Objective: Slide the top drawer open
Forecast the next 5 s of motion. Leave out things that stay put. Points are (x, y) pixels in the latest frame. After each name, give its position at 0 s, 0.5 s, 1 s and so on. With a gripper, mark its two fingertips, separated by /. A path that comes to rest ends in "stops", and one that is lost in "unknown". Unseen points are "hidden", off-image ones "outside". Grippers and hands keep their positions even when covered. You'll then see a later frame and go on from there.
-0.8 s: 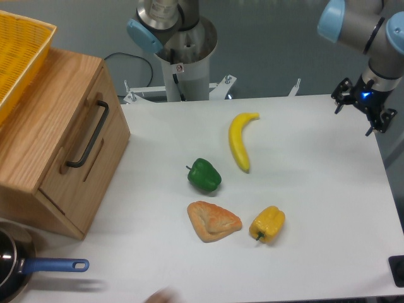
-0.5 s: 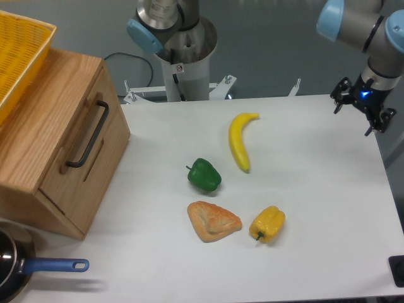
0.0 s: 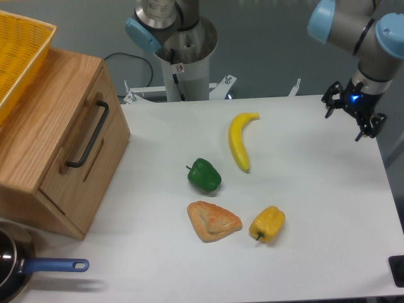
gripper: (356, 139)/(328, 118) (339, 137)/(306, 121) (294, 129)/(259, 114) (238, 128)/(202, 114) (188, 131)/(152, 117) (159, 132)/(122, 118) (148, 143)/(111, 128) (137, 144)/(100, 129) (130, 144)/(93, 130) (129, 145)/(91, 131) (127, 147)/(90, 134)

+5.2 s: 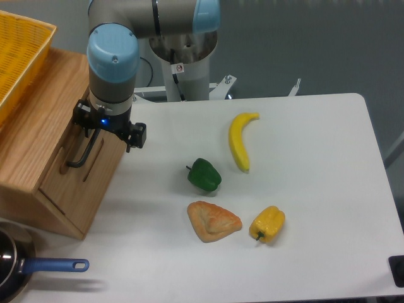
wooden drawer with black handle: (30, 133) (35, 134) (40, 135) (46, 137) (54, 138) (67, 142) (81, 146) (96, 150) (108, 153) (119, 156) (121, 156)
gripper: (127, 148)/(90, 134) (130, 153)/(93, 139) (139, 153)/(102, 140) (145, 152)/(108, 140) (152, 152)/(116, 140) (167, 152)/(131, 141) (181, 154)/(144, 143) (198, 154)/(161, 144) (210, 155)/(173, 145) (222, 154)/(184, 144) (223, 148)/(185, 139)

